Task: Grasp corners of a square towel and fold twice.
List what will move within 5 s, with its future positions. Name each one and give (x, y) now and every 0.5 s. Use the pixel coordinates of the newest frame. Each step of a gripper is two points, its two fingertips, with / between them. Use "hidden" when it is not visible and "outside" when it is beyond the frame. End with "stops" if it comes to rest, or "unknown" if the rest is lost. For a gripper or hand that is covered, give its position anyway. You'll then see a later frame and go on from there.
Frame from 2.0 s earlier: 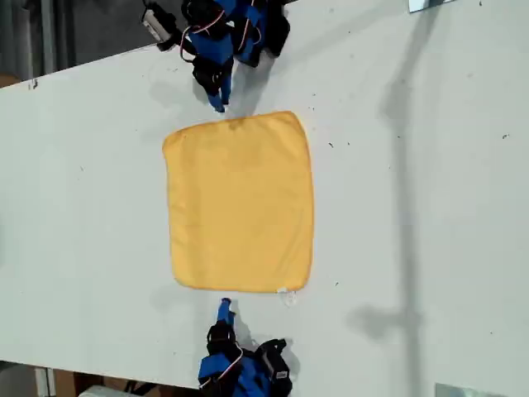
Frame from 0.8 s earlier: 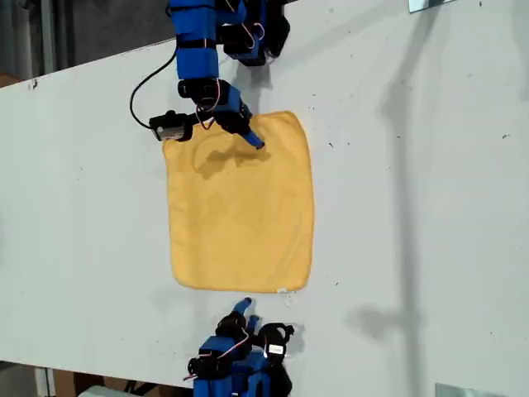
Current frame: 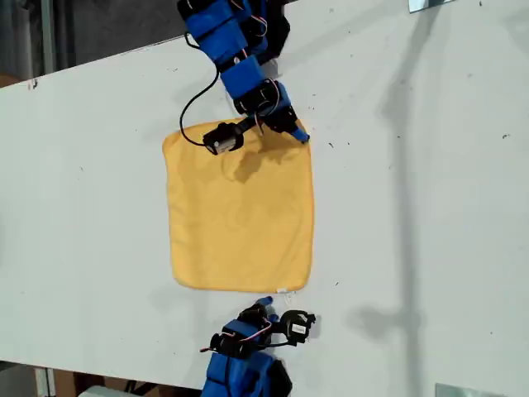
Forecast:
yellow towel: (240, 203) (237, 204) (239, 202) (240, 202) (240, 203) (239, 203) (226, 203) (212, 204) (197, 206) (181, 212) (188, 210)
robot's left gripper: (274, 309)/(271, 298) (275, 306)/(273, 295) (283, 289)/(280, 274) (282, 302)/(279, 285) (298, 278)/(296, 262) (305, 274)/(305, 273) (296, 271)/(296, 271) (230, 271)/(230, 271) (173, 281)/(173, 280) (155, 284)/(155, 284) (170, 280)/(170, 280)
robot's right gripper: (287, 113)/(274, 90) (290, 125)/(289, 123) (292, 125)/(291, 125) (292, 125)/(291, 125) (292, 125)/(292, 124) (294, 124)/(294, 124) (282, 122)/(282, 122) (221, 131)/(221, 130) (165, 152)/(165, 152) (158, 156)/(158, 156) (170, 147)/(170, 147)

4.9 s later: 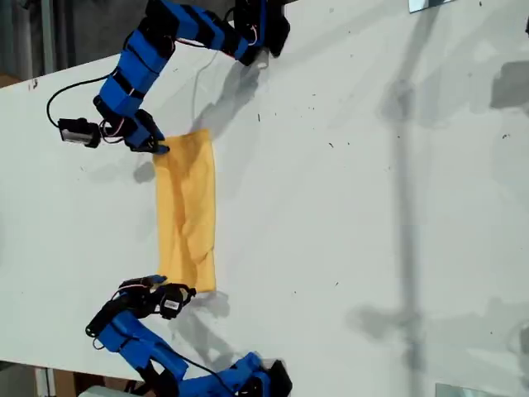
yellow towel: (186, 211) (192, 209) (194, 210) (196, 212) (197, 213) (197, 213) (197, 212) (196, 202) (195, 196) (194, 190) (192, 185)
robot's left gripper: (164, 281)/(164, 280) (189, 287)/(189, 286) (193, 285)/(193, 285) (195, 288)/(194, 271) (189, 292)/(187, 272) (189, 291)/(187, 270) (195, 295)/(193, 274) (216, 307)/(210, 289) (231, 309)/(224, 295) (227, 310)/(219, 298) (228, 310)/(220, 298)
robot's right gripper: (164, 149)/(164, 149) (190, 147)/(190, 147) (197, 143)/(197, 143) (198, 143)/(195, 123) (195, 137)/(193, 116) (184, 125)/(182, 102) (189, 134)/(187, 112) (191, 130)/(191, 126) (192, 121)/(192, 120) (173, 136)/(173, 135) (148, 97)/(148, 97)

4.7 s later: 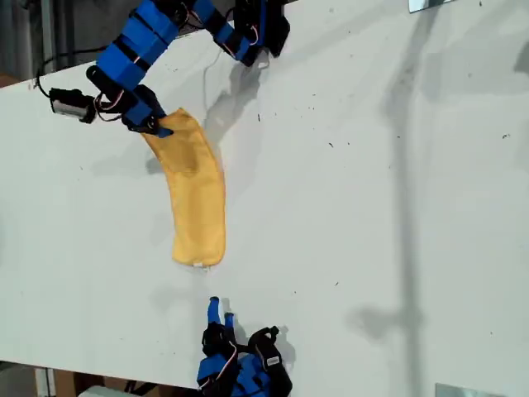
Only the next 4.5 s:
robot's left gripper: (227, 310)/(219, 298) (228, 310)/(220, 298) (228, 310)/(220, 298) (228, 310)/(220, 298) (228, 310)/(220, 298) (228, 310)/(220, 298) (228, 310)/(221, 300) (239, 306)/(236, 300) (244, 305)/(244, 301) (244, 305)/(244, 301)
robot's right gripper: (165, 128)/(165, 128) (152, 104)/(152, 104) (178, 170)/(178, 170) (175, 202)/(175, 201) (180, 206)/(175, 190) (171, 192)/(166, 172) (207, 124)/(208, 108) (220, 110)/(222, 103) (224, 108)/(225, 106) (224, 107)/(225, 106)

